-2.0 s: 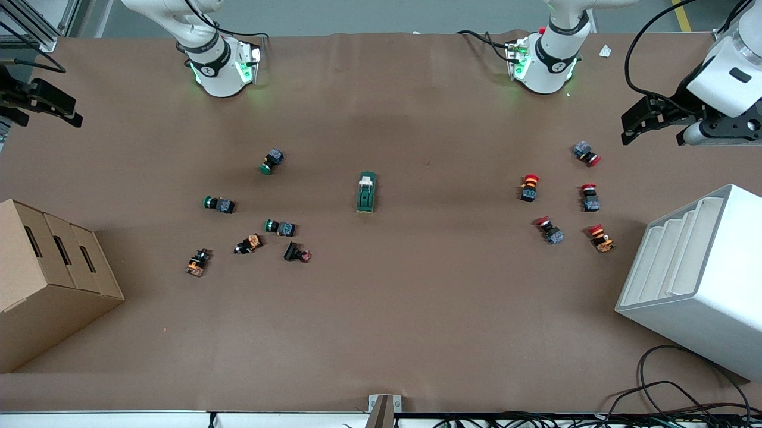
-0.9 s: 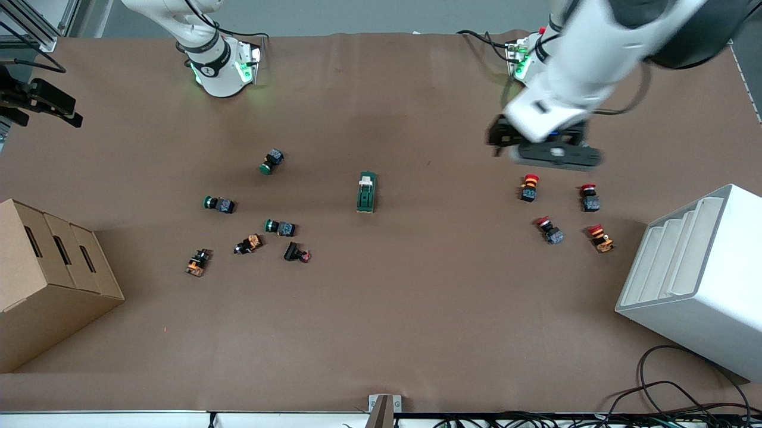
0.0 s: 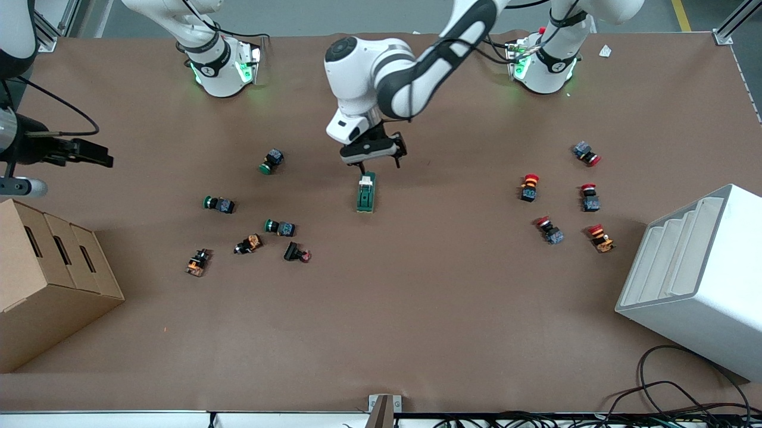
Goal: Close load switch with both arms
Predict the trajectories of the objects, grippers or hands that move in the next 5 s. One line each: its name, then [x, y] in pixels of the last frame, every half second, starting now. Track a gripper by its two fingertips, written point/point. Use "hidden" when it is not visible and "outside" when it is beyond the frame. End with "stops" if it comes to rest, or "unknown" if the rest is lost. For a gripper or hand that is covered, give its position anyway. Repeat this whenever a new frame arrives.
robot's left gripper: [365, 173]/[397, 167] [351, 173]/[380, 166] [346, 170]/[376, 165] [349, 176]/[378, 174] [349, 177]/[378, 177] [355, 183]/[383, 184] stops
robot's right gripper: [67, 161]/[110, 162] [142, 181]/[175, 197] [243, 193]/[265, 219] [303, 193]/[321, 217] [336, 189]/[355, 209] [347, 182]/[367, 198] [357, 179]/[376, 195] [362, 177]/[381, 193] [364, 178]/[382, 194] [363, 179]/[382, 196] [363, 192]/[381, 211]

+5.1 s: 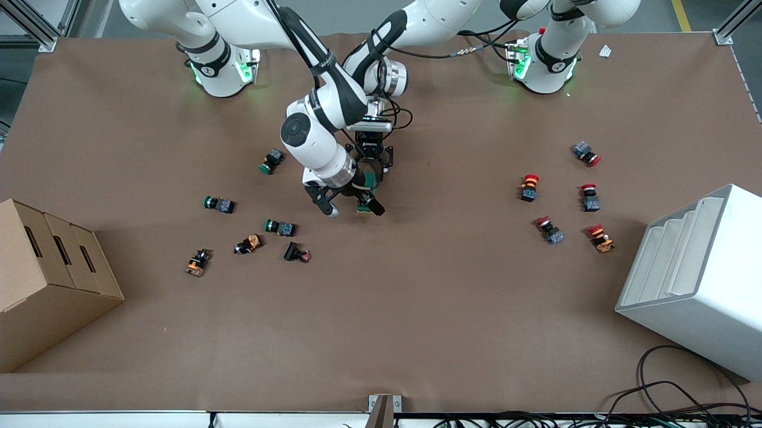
robot's left gripper: [356, 182]/[381, 183] [356, 182]/[381, 183] [357, 182]/[381, 183] [357, 182]/[381, 183] [356, 182]/[381, 183] [349, 181]/[378, 180] [347, 174]/[378, 168] [360, 180]/[395, 170] [427, 232]/[469, 220] [548, 229]/[599, 219] [627, 191]/[677, 183]
robot's right gripper: [363, 194]/[381, 212] [363, 199]/[381, 217] [363, 205]/[381, 224] [332, 218]/[354, 237] [222, 214]/[253, 227] [121, 205]/[162, 211] [59, 192]/[104, 198] [55, 187]/[101, 193] [54, 178]/[100, 182] [61, 158]/[105, 160] [60, 136]/[105, 138]

